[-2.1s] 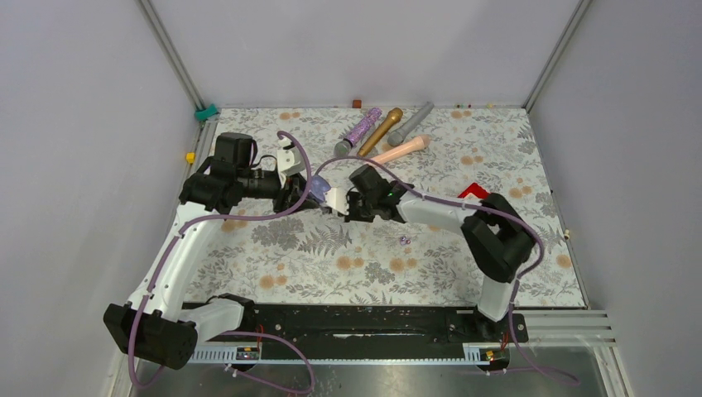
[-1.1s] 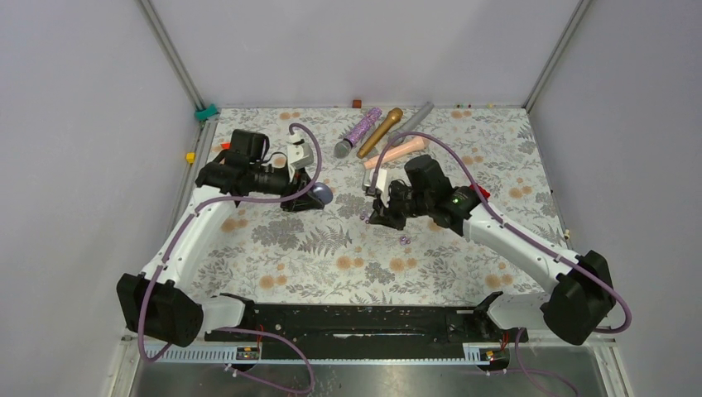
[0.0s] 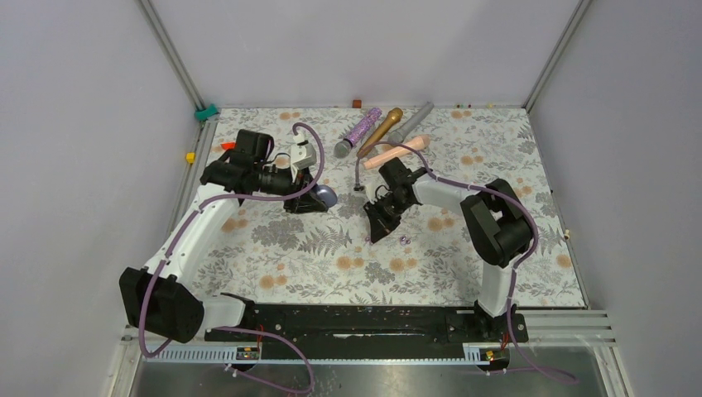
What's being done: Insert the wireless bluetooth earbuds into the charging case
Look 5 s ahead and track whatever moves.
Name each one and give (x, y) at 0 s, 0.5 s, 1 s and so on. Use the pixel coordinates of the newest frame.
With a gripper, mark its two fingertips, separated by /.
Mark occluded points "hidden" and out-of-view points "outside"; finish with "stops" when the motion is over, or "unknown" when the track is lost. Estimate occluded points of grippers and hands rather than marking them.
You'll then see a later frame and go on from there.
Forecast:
purple charging case: (326, 196) (327, 198) (329, 200) (337, 207) (345, 215) (342, 212) (334, 204) (329, 198) stops
robot's left gripper: (328, 200)/(329, 208) (330, 202)/(331, 210) (332, 204)/(332, 211) (337, 208)/(337, 216) (349, 225)/(348, 232) (347, 227)/(346, 235) (336, 213)/(335, 221) (329, 207)/(329, 214) stops
robot's right gripper: (373, 241)/(373, 240) (375, 237)/(378, 234) (377, 201)/(393, 175) (368, 214)/(380, 187) (350, 221)/(362, 193) (361, 208)/(377, 178) (370, 199)/(389, 178) (365, 224)/(381, 214) (366, 232)/(377, 225) (366, 235)/(374, 230) (367, 237)/(373, 233)

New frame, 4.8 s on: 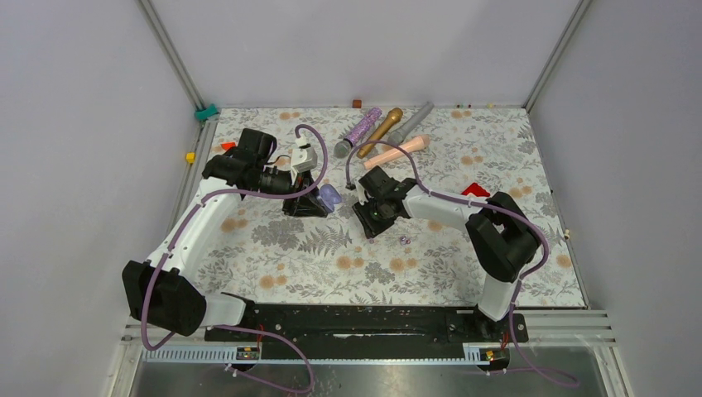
purple charging case: (329, 198) (329, 198) (329, 198) (329, 198) (331, 198) (338, 204) (340, 211) (339, 216) stops
purple earbud: (370, 238) (370, 238) (370, 239) (371, 232) (379, 192) (365, 177) (352, 189) (342, 203) (338, 209) stops
robot's left gripper: (328, 206)/(328, 213) (328, 206)/(328, 213) (328, 206)/(328, 213) (328, 206)/(328, 213) (331, 206)/(330, 214) (338, 211)/(336, 218) (341, 221)/(338, 228) stops
robot's right gripper: (367, 236)/(373, 232) (367, 238)/(372, 235) (369, 238)/(371, 236) (369, 231)/(370, 230) (381, 191)/(382, 191) (371, 172)/(372, 172) (354, 196)/(354, 195) (345, 204)/(345, 203) (343, 210)/(343, 209) stops

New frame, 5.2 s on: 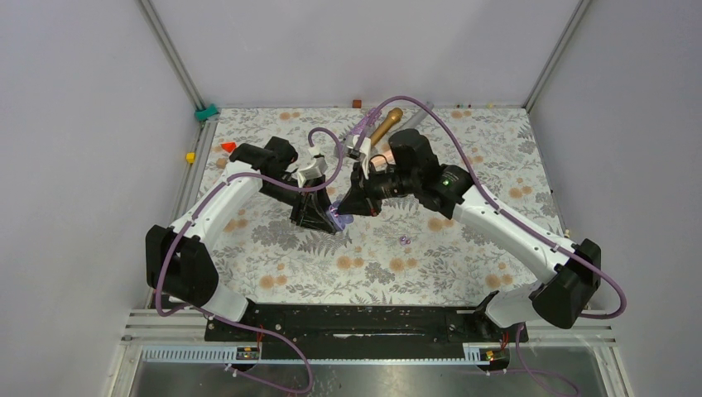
purple charging case: (339, 217) (339, 217) (338, 217) (336, 217) (336, 215) (337, 210) (338, 206) (338, 206) (336, 206) stops
purple earbud: (336, 212) (335, 212) (334, 213) (332, 214) (331, 211) (332, 207) (333, 204) (333, 204) (332, 203) (330, 200) (330, 197)
robot's left gripper: (340, 224)/(337, 231) (340, 224)/(337, 231) (340, 224)/(337, 231) (337, 225)/(333, 233) (336, 224)/(332, 231) (338, 217)/(335, 224) (339, 215)/(336, 222) (339, 215)/(336, 222) (337, 215)/(334, 223) (335, 210)/(334, 218) (335, 208)/(334, 216)
robot's right gripper: (337, 210)/(337, 210) (337, 216)/(338, 210) (363, 211)/(367, 191) (405, 250)/(414, 219) (403, 241)/(414, 215) (403, 237)/(416, 212) (404, 236)/(417, 212) (405, 234)/(418, 210) (405, 226)/(420, 201) (411, 234)/(423, 208) (416, 243)/(427, 218)

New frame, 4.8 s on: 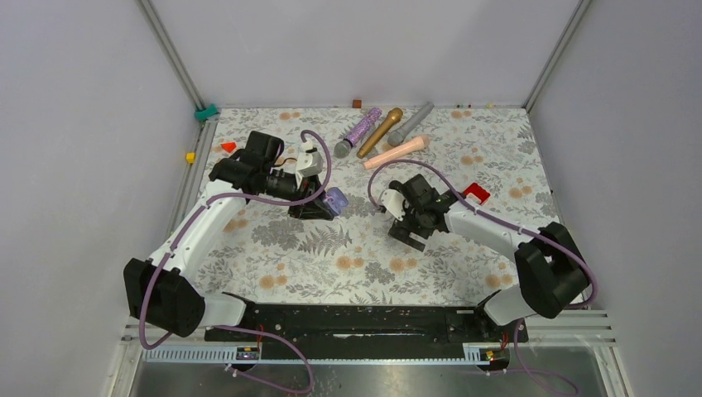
robot's right gripper: (415, 242)/(426, 216) (414, 246)/(424, 220) (412, 240)/(422, 214) (412, 215)/(424, 190) (408, 213)/(420, 190) (405, 228)/(408, 220) (414, 250)/(414, 232) (407, 246)/(405, 232) (404, 242)/(402, 227) (403, 237)/(402, 224) (404, 230)/(404, 221)

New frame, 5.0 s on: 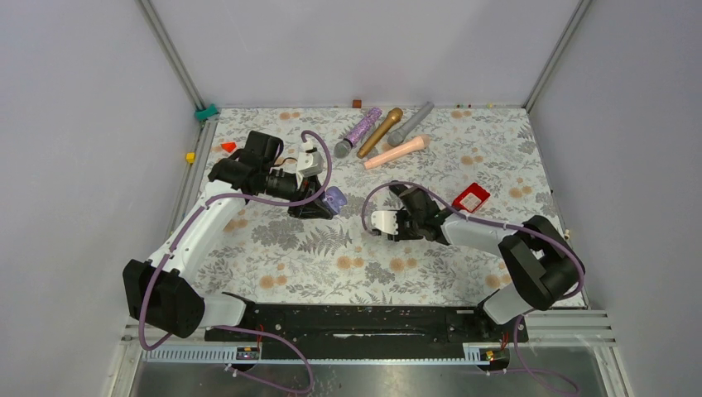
purple earbud: hidden (409, 225) (409, 225) (409, 225) (411, 227) (410, 227) (402, 236) stops
robot's right gripper: (405, 230)/(405, 221) (405, 207)/(408, 198) (401, 226)/(408, 220) (403, 230)/(408, 225) (408, 227)/(410, 225) (410, 226)/(410, 226) (394, 221)/(394, 221) (400, 236)/(402, 234) (402, 235)/(404, 233) (402, 232)/(403, 230) (394, 236)/(398, 232)

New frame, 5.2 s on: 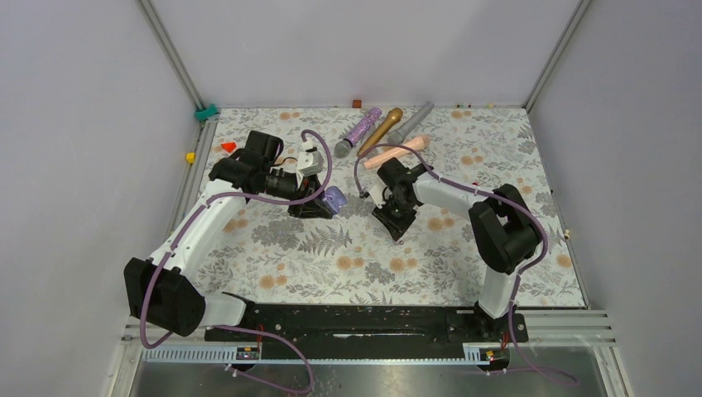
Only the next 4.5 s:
purple earbud: (399, 240) (399, 241) (399, 241) (385, 226) (365, 222) (356, 225) (356, 225) (358, 225) stops
robot's right gripper: (395, 239)/(398, 235) (397, 239)/(401, 235) (398, 239)/(401, 235) (387, 230)/(390, 227) (361, 213)/(364, 211) (370, 221)/(377, 215) (345, 219)/(348, 216) (347, 220)/(349, 219) (355, 222)/(358, 222) (359, 219)/(361, 218)

